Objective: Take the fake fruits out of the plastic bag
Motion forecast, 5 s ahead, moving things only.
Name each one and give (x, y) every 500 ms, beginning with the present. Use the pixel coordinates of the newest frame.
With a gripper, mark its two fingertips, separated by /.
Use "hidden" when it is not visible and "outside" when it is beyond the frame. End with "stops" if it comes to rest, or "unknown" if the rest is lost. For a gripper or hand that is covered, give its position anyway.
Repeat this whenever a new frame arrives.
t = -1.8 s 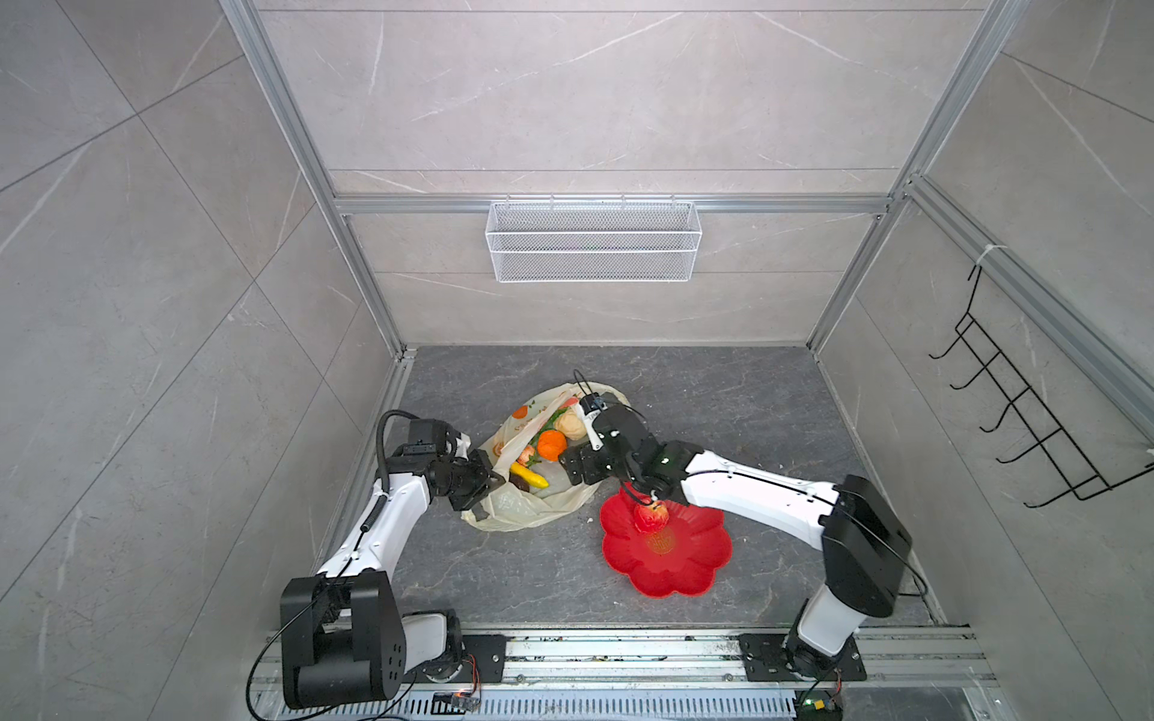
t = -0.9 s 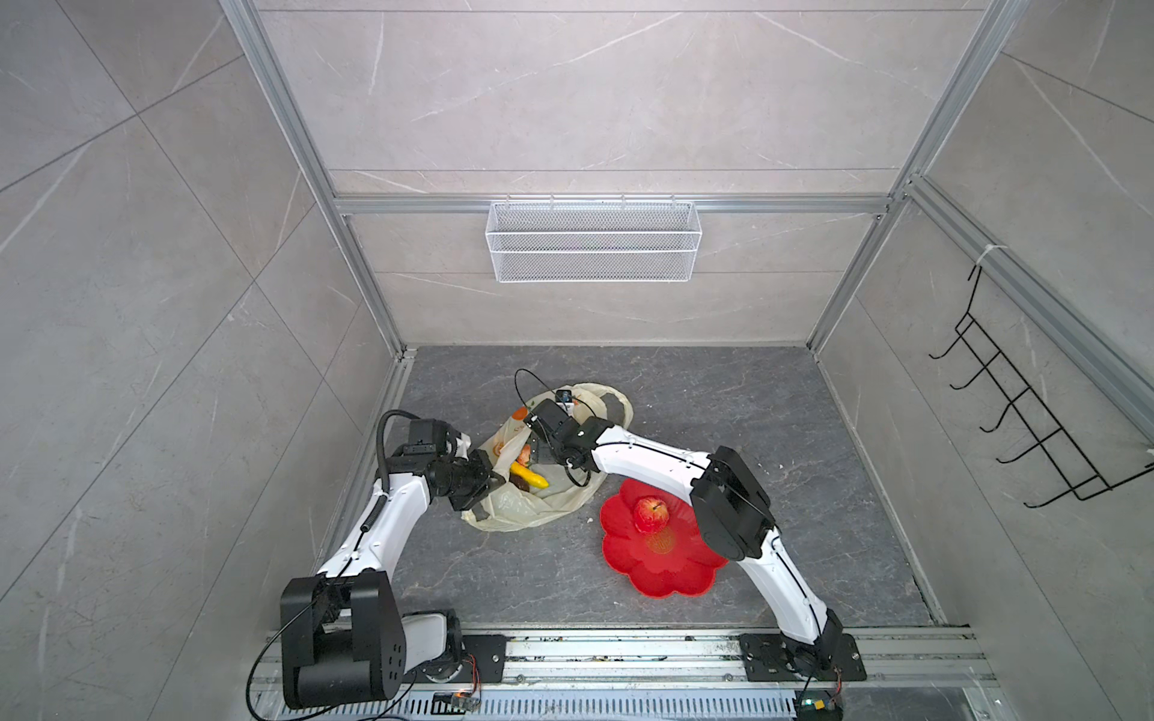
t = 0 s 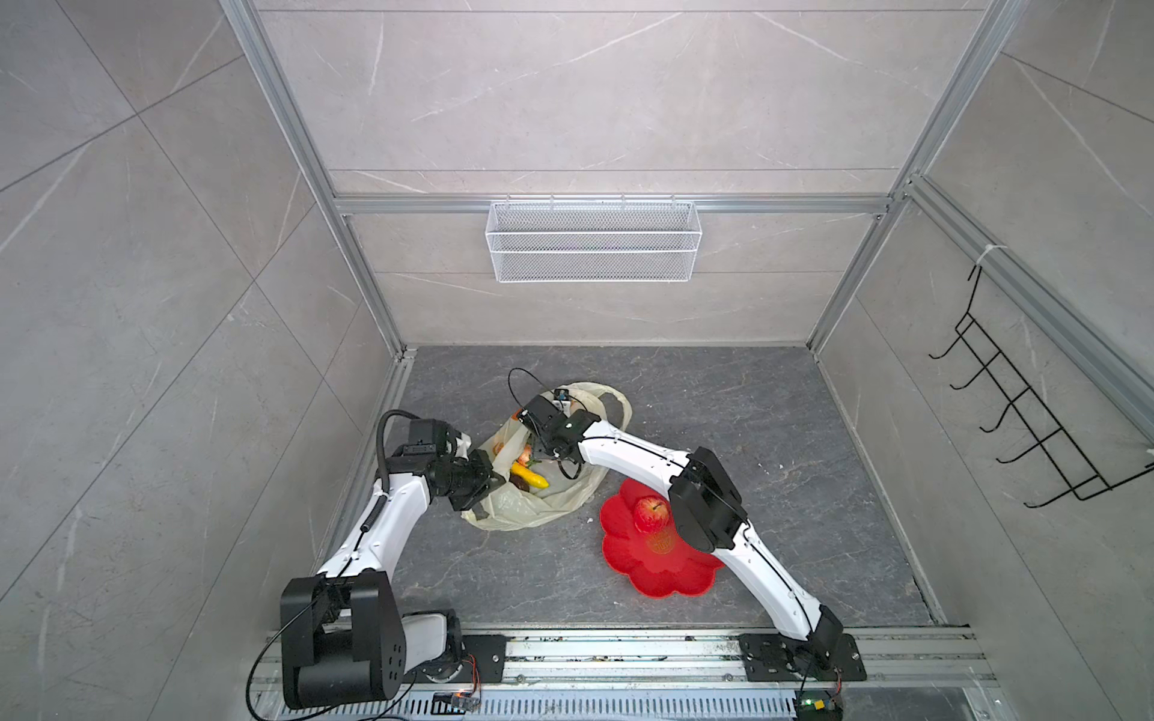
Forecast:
right gripper: (539, 451)/(561, 434) (541, 457)/(562, 440) (568, 463)/(591, 447) (603, 469)/(626, 455) (652, 482)/(677, 469) (687, 521)/(709, 507) (680, 532)/(703, 519) (671, 530)/(694, 517) (670, 529)/(694, 515) (676, 525)/(701, 510) (634, 497)/(658, 479)

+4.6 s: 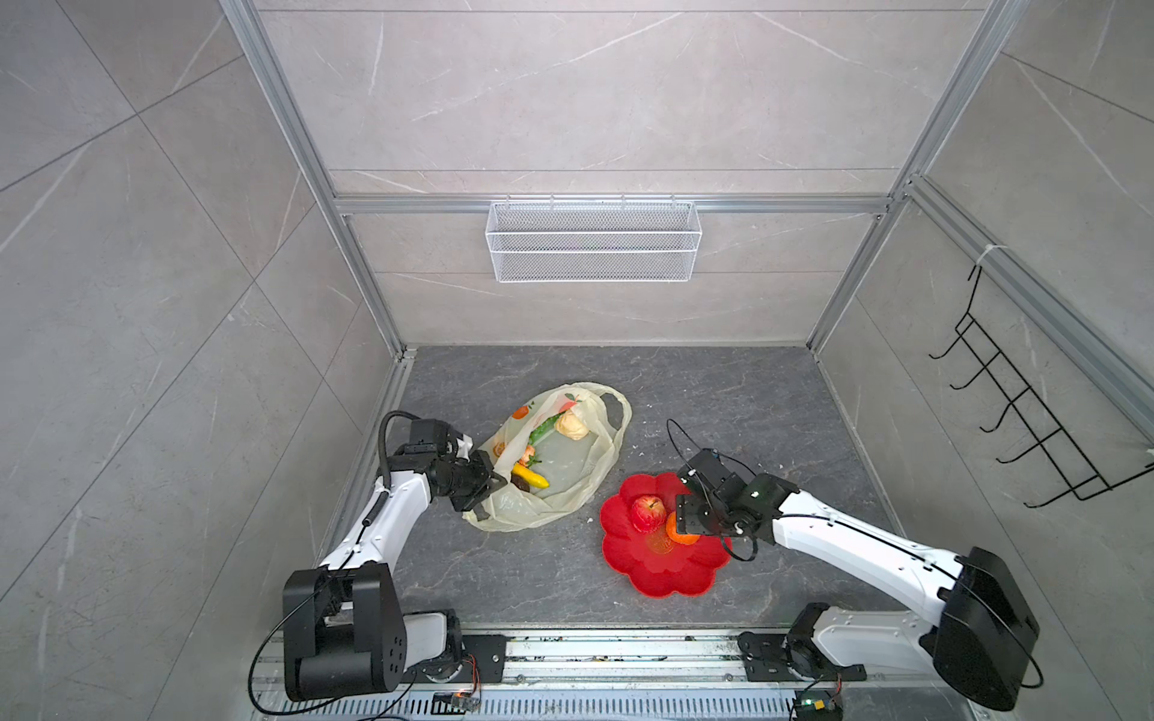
beige oval fruit: (572, 424) hidden hidden hidden hidden hidden hidden hidden hidden hidden (650, 510)
left gripper: (505, 478)/(503, 483) (505, 467)/(503, 473) (505, 457)/(503, 463) stops
right gripper: (678, 525)/(703, 508) (628, 493)/(651, 475) (577, 462)/(598, 441) (550, 442)/(571, 421) (559, 436)/(577, 416) (559, 432)/(577, 413) (559, 431)/(575, 413) (561, 443)/(579, 425) (586, 468)/(606, 449) (613, 494)/(635, 475) (638, 521)/(661, 502)

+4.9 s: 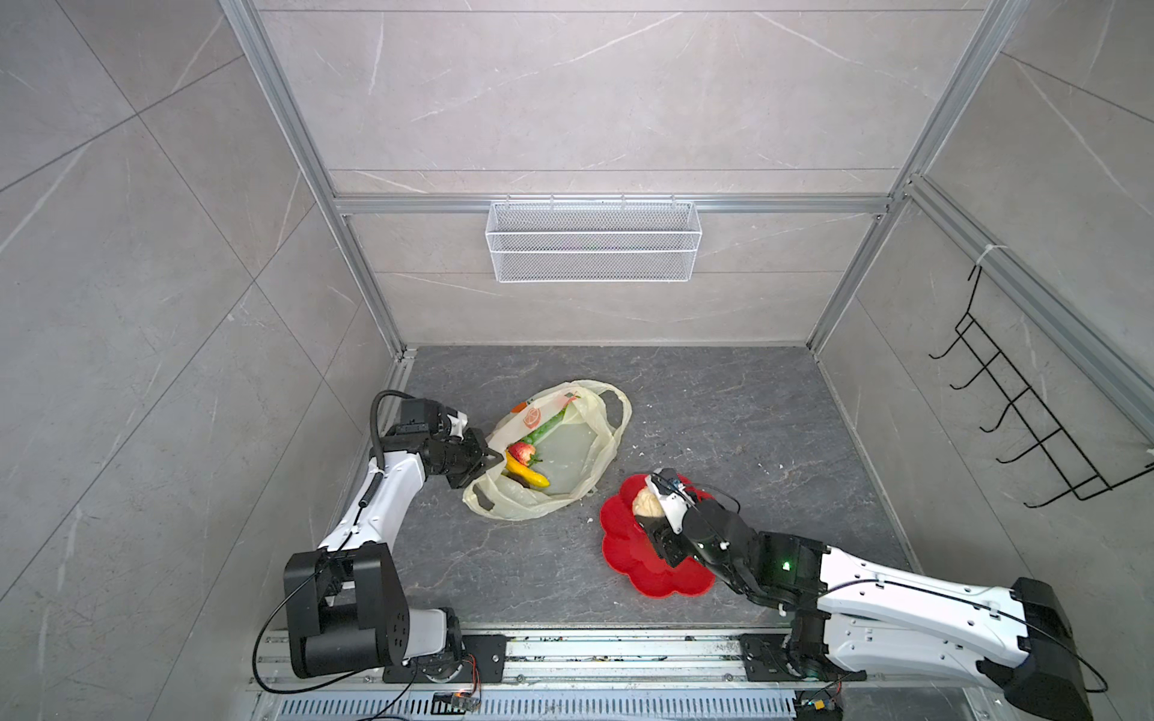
beige oval fruit: (649, 507) (658, 535) stops
left gripper: (503, 454)/(501, 460) (503, 454)/(501, 460) (503, 454)/(501, 460) (503, 454)/(501, 460) (503, 454)/(501, 460) (503, 454)/(501, 460) (503, 455)/(501, 461) (503, 457)/(501, 463) (498, 469)/(496, 475) (490, 480)/(486, 485) (485, 481)/(481, 487)
right gripper: (637, 517)/(660, 497) (646, 546)/(671, 528) (649, 548)/(678, 535) (650, 548)/(678, 538) (644, 547)/(678, 539) (642, 544)/(682, 537) (628, 529)/(666, 520) (595, 498)/(622, 485) (544, 481)/(564, 465) (523, 505)/(536, 484) (503, 479)/(523, 463)

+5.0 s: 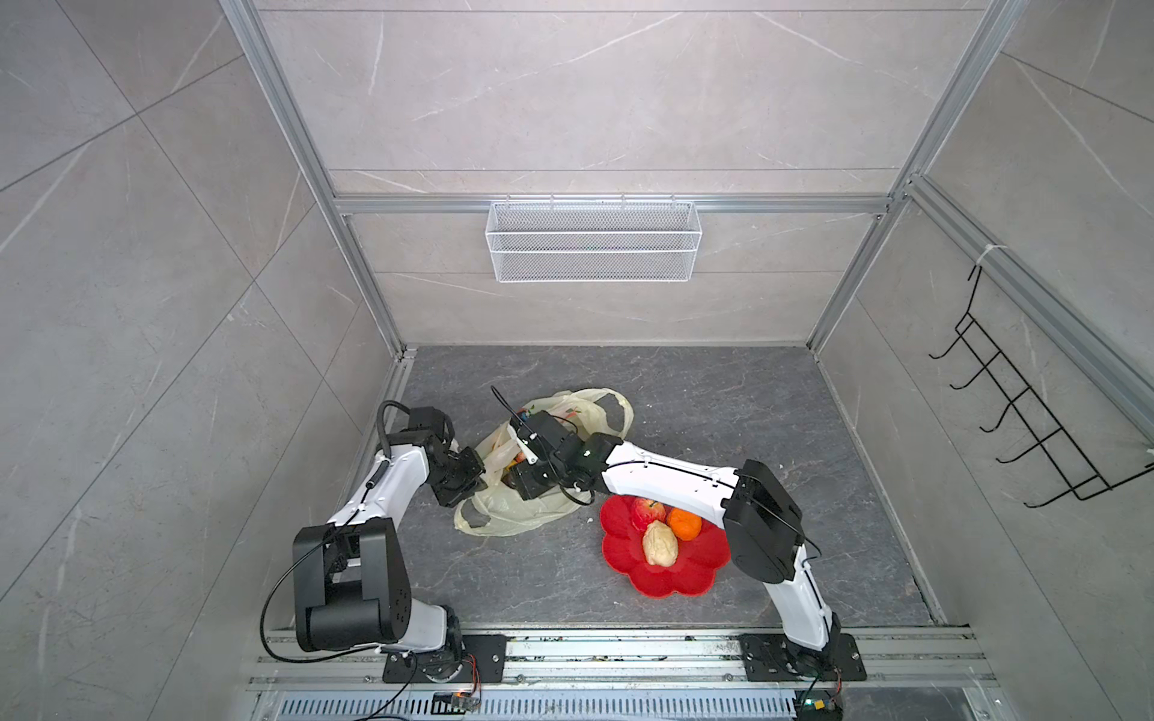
right gripper: (503, 479)/(523, 463) (503, 478)/(519, 461) (490, 490)/(503, 469) (490, 487)/(503, 468) (490, 482)/(504, 464) (490, 476)/(505, 460) (493, 485)/(506, 466) stops

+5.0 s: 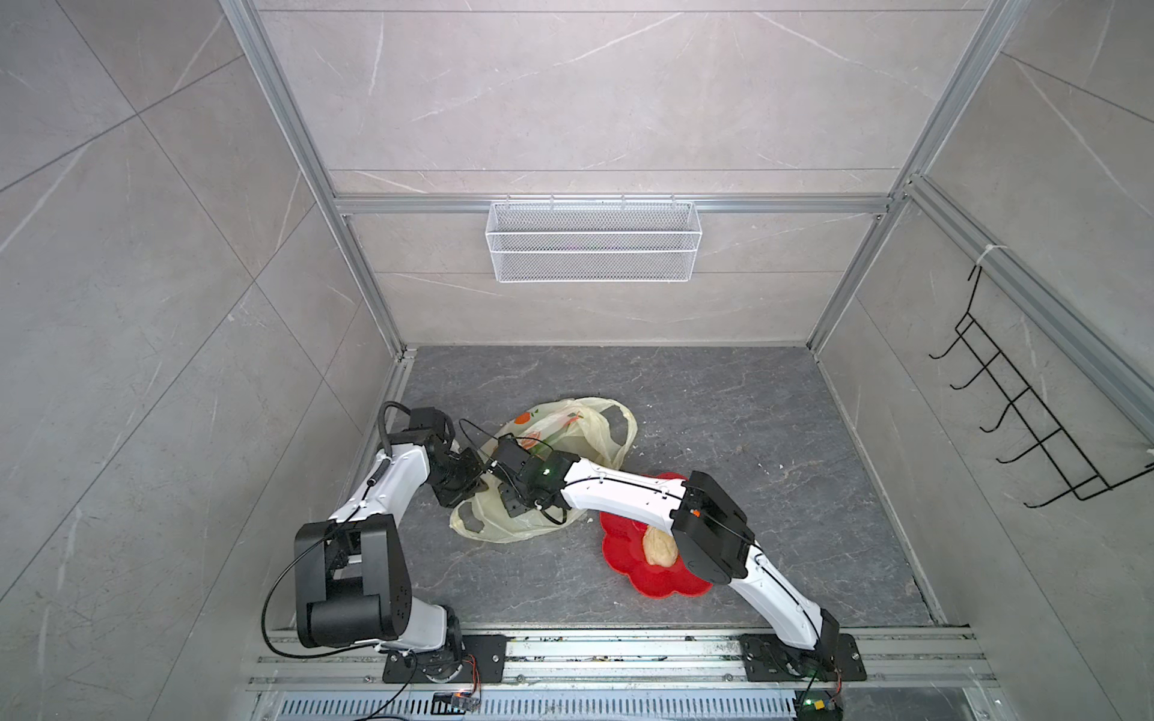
right gripper: (498, 492)/(508, 472) (505, 490)/(517, 470) (500, 493)/(511, 473) (498, 497)/(509, 479) (508, 492)/(522, 475) (550, 498)/(566, 484) (595, 517)/(613, 503) (605, 535)/(623, 519) stops

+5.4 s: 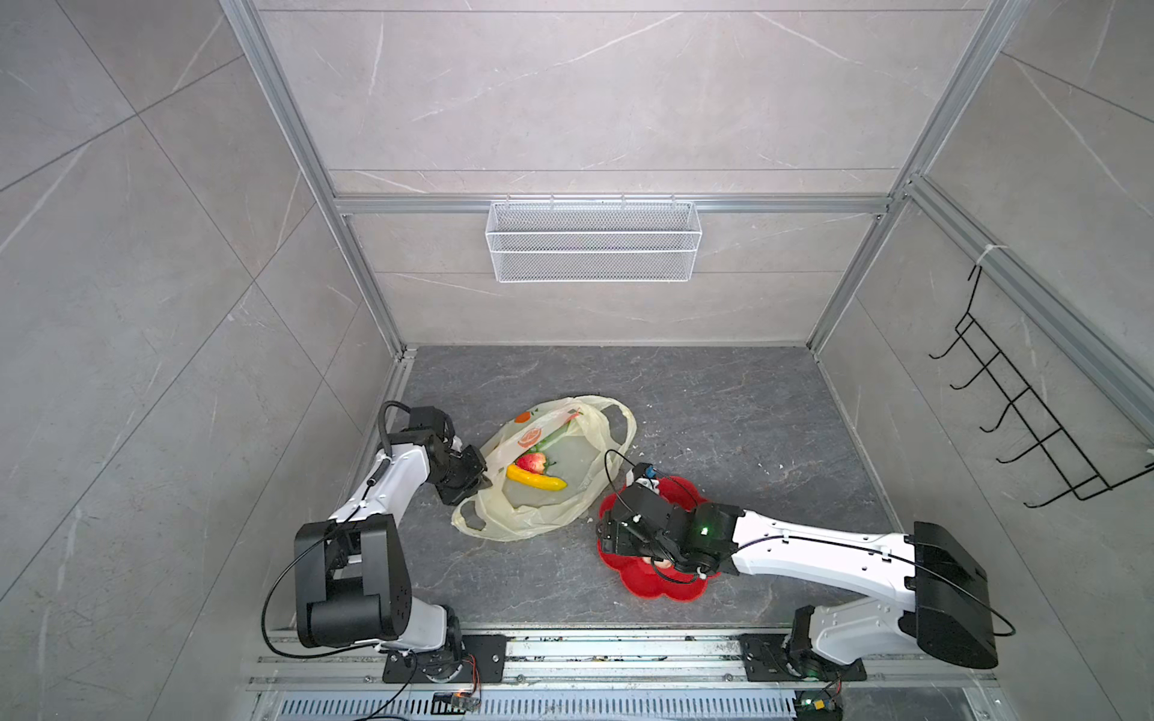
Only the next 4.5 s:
small red strawberry: (532, 463) (532, 463) (532, 463) hidden hidden hidden hidden (568, 461) (627, 485) hidden
right gripper: (600, 534)/(620, 514) (569, 501)/(580, 479) (537, 469)/(539, 445) (523, 470)/(528, 451) (523, 469)/(528, 452) (528, 466)/(533, 449) (537, 464)/(543, 448) (564, 470)/(570, 451) (622, 494)/(629, 474) (664, 492)/(671, 472)

